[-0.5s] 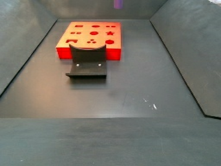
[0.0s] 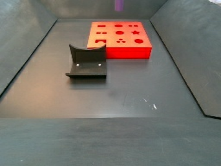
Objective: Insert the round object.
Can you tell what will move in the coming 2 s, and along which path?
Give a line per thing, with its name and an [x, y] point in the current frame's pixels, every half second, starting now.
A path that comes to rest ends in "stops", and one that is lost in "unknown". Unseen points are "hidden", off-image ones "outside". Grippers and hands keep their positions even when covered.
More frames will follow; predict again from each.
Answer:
purple cylinder: [119, 5] [110, 13] [120, 15] [120, 16] [121, 17]

